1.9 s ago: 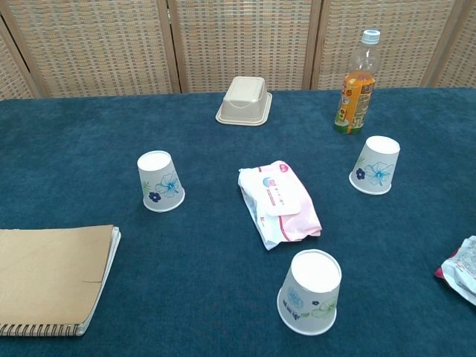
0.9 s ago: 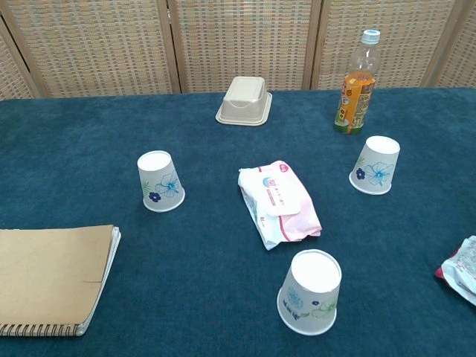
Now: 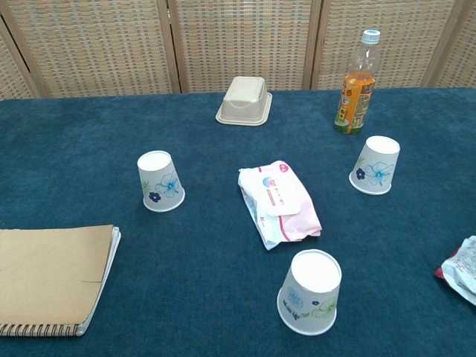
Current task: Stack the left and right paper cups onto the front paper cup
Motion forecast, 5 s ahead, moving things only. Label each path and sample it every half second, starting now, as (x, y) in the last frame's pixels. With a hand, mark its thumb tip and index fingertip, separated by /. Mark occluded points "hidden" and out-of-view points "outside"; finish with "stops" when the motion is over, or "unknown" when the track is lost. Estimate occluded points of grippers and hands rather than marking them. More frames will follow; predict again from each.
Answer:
white floral paper cup: (161, 181) (161, 181) (161, 181) (161, 181) (161, 181) (165, 180) (204, 163) (255, 151) (298, 156) (318, 168) (328, 187)
left robot hand: outside (20, 144)/(34, 99) (66, 151)/(96, 109) (106, 167)/(136, 124) (141, 176)/(167, 139) (151, 180)/(169, 151) (189, 164)/(205, 131) (235, 152)/(253, 115) (275, 155)/(296, 114) (292, 166)/(318, 121) (299, 182)/(332, 136)

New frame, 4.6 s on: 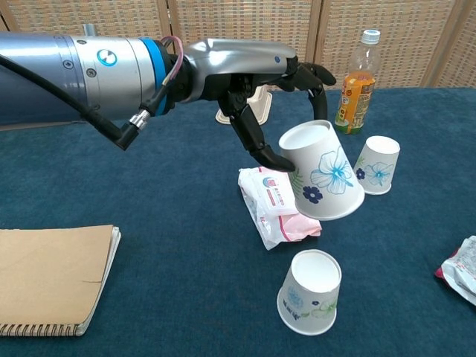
white floral paper cup: (321, 170) (327, 190) (323, 209) (318, 234) (313, 280) (311, 289) stops
left robot hand: (294, 168)/(321, 123) (298, 185)/(332, 140) (295, 202)/(333, 157) (292, 216)/(338, 171) (289, 216)/(353, 164) (248, 187)/(308, 120) (107, 145)/(140, 71) (0, 138)/(4, 67) outside outside outside
right robot hand: outside outside outside outside outside outside outside outside (421, 140)/(391, 94) (394, 155)/(369, 118) (394, 165)/(370, 131)

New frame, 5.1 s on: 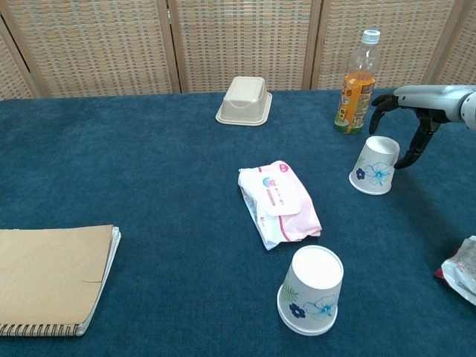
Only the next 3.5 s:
white floral paper cup: (376, 166) (369, 157) (360, 147) (379, 168) (396, 202) (376, 226) (344, 249) (316, 268)
right robot hand: (395, 167)/(371, 133) (388, 161)/(371, 127) (383, 152)/(366, 112) (411, 176)/(384, 126) (434, 211)/(398, 155) (415, 236)/(378, 178) (385, 253)/(344, 195) (364, 252)/(308, 190)

